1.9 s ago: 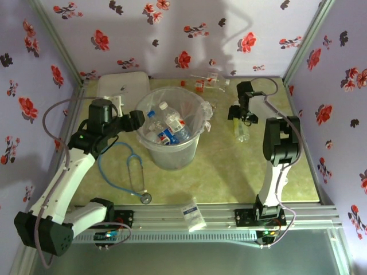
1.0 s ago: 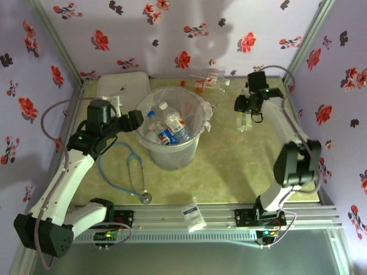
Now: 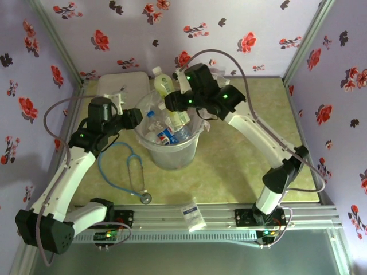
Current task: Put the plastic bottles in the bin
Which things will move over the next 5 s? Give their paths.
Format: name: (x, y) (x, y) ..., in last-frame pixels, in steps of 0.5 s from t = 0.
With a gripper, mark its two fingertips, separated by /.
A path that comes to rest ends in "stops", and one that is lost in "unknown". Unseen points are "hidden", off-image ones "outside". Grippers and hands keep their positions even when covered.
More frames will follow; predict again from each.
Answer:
yellow-green label bottle: (170, 100) (179, 116) (177, 121) (173, 123) (168, 129) (166, 133) stops
red-label cola bottle: (204, 113) (204, 113) (204, 113) (204, 113) (204, 113) (204, 113) (204, 113) (204, 113) (204, 113) (210, 123) (219, 138)
robot's right gripper: (165, 95)/(175, 93) (168, 109)/(186, 104) (168, 97)/(177, 94) (164, 102)/(172, 99) (158, 109)/(167, 106) (166, 98)/(176, 95) (209, 85)/(224, 89) (207, 100)/(221, 101) (189, 108)/(203, 105) (205, 130)/(215, 129) (219, 152)/(231, 153)

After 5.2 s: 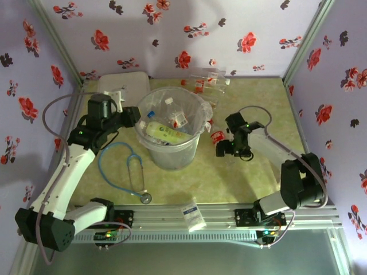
red-label cola bottle: (222, 144) (223, 143) (229, 135) (242, 112) (211, 113) (180, 113) (172, 115) (170, 118) (169, 120) (172, 121) (174, 121)
robot's left gripper: (131, 110)/(136, 109) (129, 111)/(134, 110) (129, 111)/(134, 110) (134, 108)/(138, 107) (135, 108)/(138, 107) (136, 107)/(139, 106) stops
robot's right gripper: (220, 150)/(238, 152) (213, 138)/(227, 140) (220, 134)/(230, 136) (241, 92)/(251, 96) (180, 75)/(189, 75) (166, 107)/(175, 104) (165, 120)/(178, 113) (169, 104)/(184, 95) (159, 109)/(168, 105) (165, 113)/(172, 109) (164, 113)/(172, 109)

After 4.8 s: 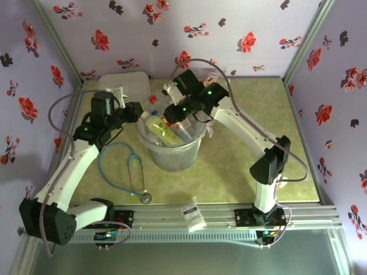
orange-label bottle with red cap: (203, 86) hidden (203, 86) (203, 86) (203, 86) (203, 86) (215, 91) (230, 97) (244, 103) (223, 101) (203, 99)
robot's right gripper: (165, 113)/(172, 110) (165, 108)/(177, 103) (208, 75)/(226, 77) (227, 81)/(235, 97) (218, 81)/(221, 97) (216, 75)/(216, 91) (219, 80)/(218, 92) (237, 93)/(236, 101) (262, 95)/(262, 103) (277, 69)/(281, 77) (229, 43)/(237, 45)

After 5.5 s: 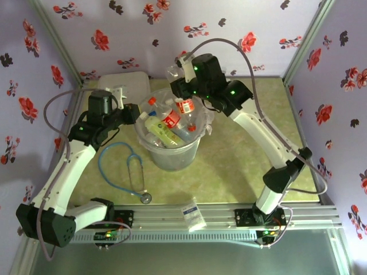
yellow-green label bottle: (162, 131) (161, 130) (159, 130) (158, 133) (154, 132) stops
red-label cola bottle: (173, 121) (172, 121) (171, 122) (171, 126) (179, 135) (190, 133) (187, 134) (183, 134) (167, 131) (161, 132) (159, 133)
orange-label bottle with red cap: (182, 97) (181, 105) (180, 109) (181, 113) (175, 119) (175, 123) (175, 124) stops
robot's right gripper: (173, 77)/(181, 74) (170, 89)/(179, 86) (161, 93)/(171, 89) (165, 97)/(174, 94) (155, 115)/(166, 110) (158, 102)/(178, 95) (194, 83)/(213, 77) (190, 106)/(202, 101) (159, 97)/(169, 93) (151, 95)/(167, 91) (185, 76)/(203, 78)

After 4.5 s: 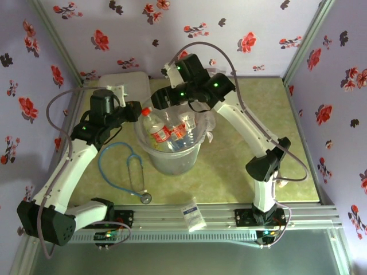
clear bottle with white cap: (209, 78) (209, 78) (209, 78) (209, 78) (209, 78) (209, 78) (221, 87) (232, 101) (237, 126) (249, 147) (253, 149)
robot's left gripper: (137, 104)/(139, 104) (138, 104)/(139, 104) (138, 103)/(139, 103) (136, 105)/(137, 105) (136, 103)/(138, 103) (132, 104)/(141, 102) (130, 105)/(141, 102) (130, 104)/(141, 102) (130, 106)/(142, 103) (130, 108)/(142, 106) (131, 109)/(142, 107)
robot's right gripper: (152, 95)/(167, 91) (186, 75)/(204, 78) (223, 71)/(232, 87) (219, 76)/(223, 92) (216, 68)/(219, 84) (217, 69)/(218, 83) (224, 77)/(225, 85) (245, 92)/(247, 100) (244, 118)/(251, 125) (243, 119)/(260, 130) (248, 147)/(266, 158)

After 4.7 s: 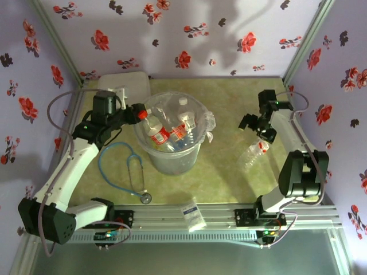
clear bottle with white cap: (255, 152) (252, 147) (249, 143) (244, 135) (226, 115) (208, 94) (192, 92) (176, 118) (169, 126) stops
robot's left gripper: (130, 109)/(142, 107) (130, 109)/(142, 107) (130, 111)/(141, 108) (130, 111)/(141, 109) (130, 111)/(141, 109) (131, 111)/(142, 109) (131, 112)/(142, 109) (127, 112)/(138, 109) (119, 105)/(131, 102) (125, 109)/(137, 105) (125, 108)/(137, 104)
robot's right gripper: (245, 125)/(263, 136) (246, 148)/(262, 159) (246, 133)/(262, 146) (241, 134)/(254, 144) (246, 123)/(255, 130) (234, 85)/(243, 89) (170, 92)/(179, 91) (163, 122)/(176, 118) (173, 108)/(184, 105) (162, 114)/(171, 111) (184, 88)/(200, 89)

